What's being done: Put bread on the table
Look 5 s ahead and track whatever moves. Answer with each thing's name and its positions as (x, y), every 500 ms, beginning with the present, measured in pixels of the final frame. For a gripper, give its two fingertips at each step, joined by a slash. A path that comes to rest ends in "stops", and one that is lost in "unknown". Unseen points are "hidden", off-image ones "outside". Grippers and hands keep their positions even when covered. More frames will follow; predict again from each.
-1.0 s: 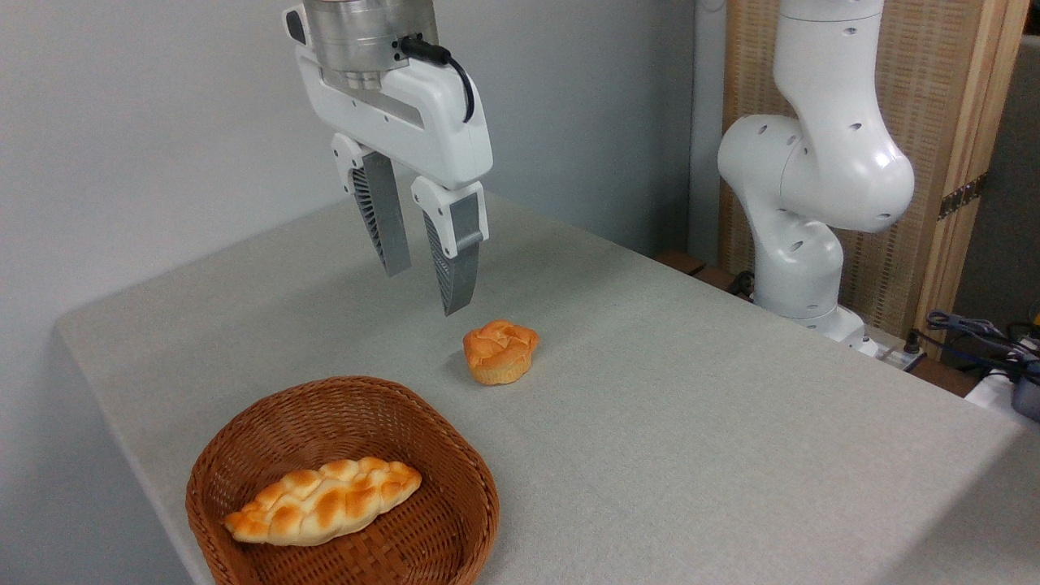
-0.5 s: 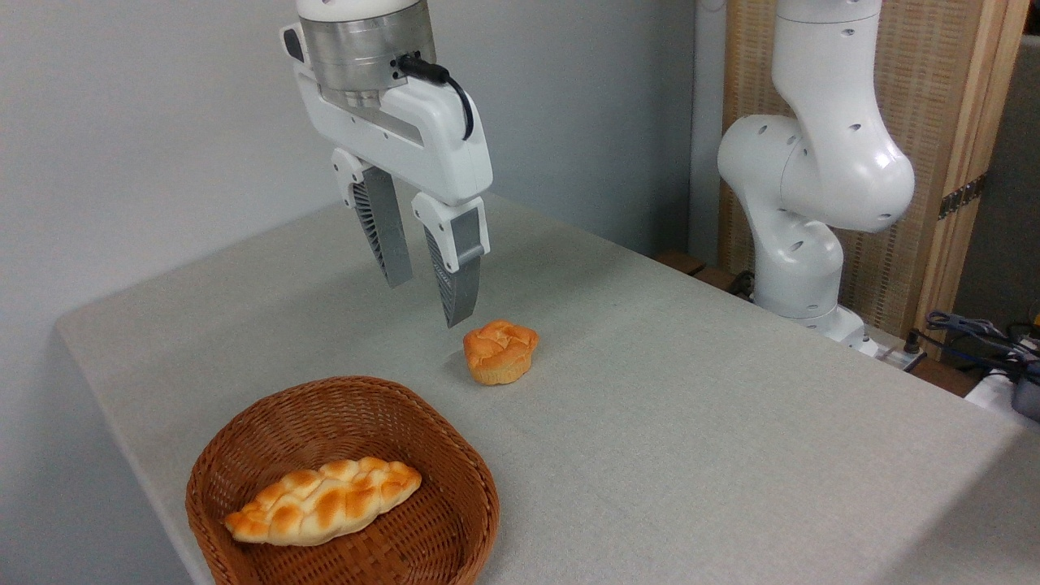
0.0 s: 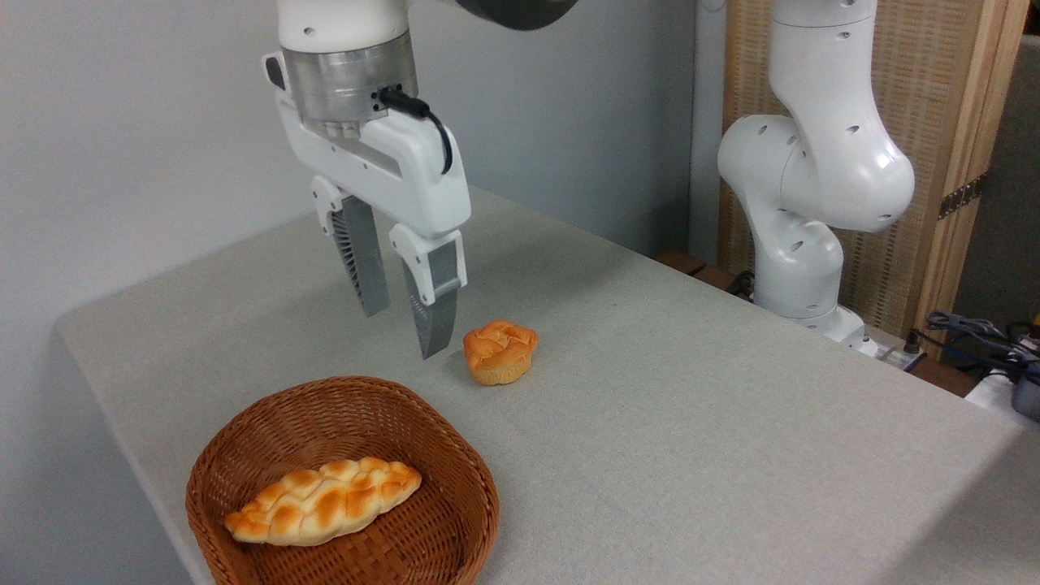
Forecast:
long braided bread loaf: (323, 501) (323, 501) (323, 502) (323, 504) (323, 505) (329, 489) (362, 408) (498, 378) (554, 399) (561, 410) (561, 417)
robot gripper: (375, 312)/(436, 353) (325, 384)/(380, 432) (329, 420)/(370, 463) (333, 456)/(360, 494) (336, 492)/(349, 525) (339, 471)/(352, 499) (376, 387)/(396, 408) (503, 361)/(523, 378) (558, 384)/(580, 399) (512, 351)/(545, 372) (447, 301)/(492, 332)

